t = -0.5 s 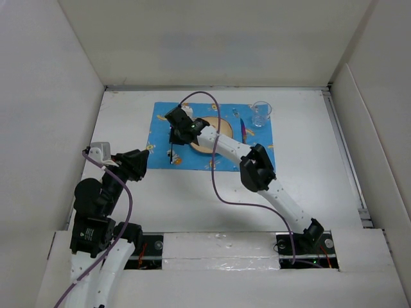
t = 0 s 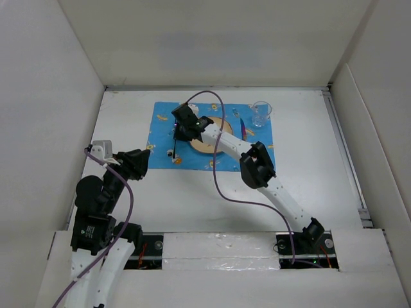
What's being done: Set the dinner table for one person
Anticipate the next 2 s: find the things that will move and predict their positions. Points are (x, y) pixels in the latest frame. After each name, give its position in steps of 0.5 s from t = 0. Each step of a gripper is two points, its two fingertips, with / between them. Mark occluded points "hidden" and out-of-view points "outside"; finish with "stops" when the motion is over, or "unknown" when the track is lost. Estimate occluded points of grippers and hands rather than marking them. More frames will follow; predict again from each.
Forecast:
robot's left gripper: (140, 149)/(148, 149) (141, 148)/(149, 149) (136, 148)/(153, 148) (126, 150)/(146, 148) (118, 158)/(138, 154)
robot's right gripper: (176, 138)/(176, 138) (173, 134)/(177, 135) (163, 120)/(181, 121) (254, 132)/(273, 128) (270, 147)/(289, 151)

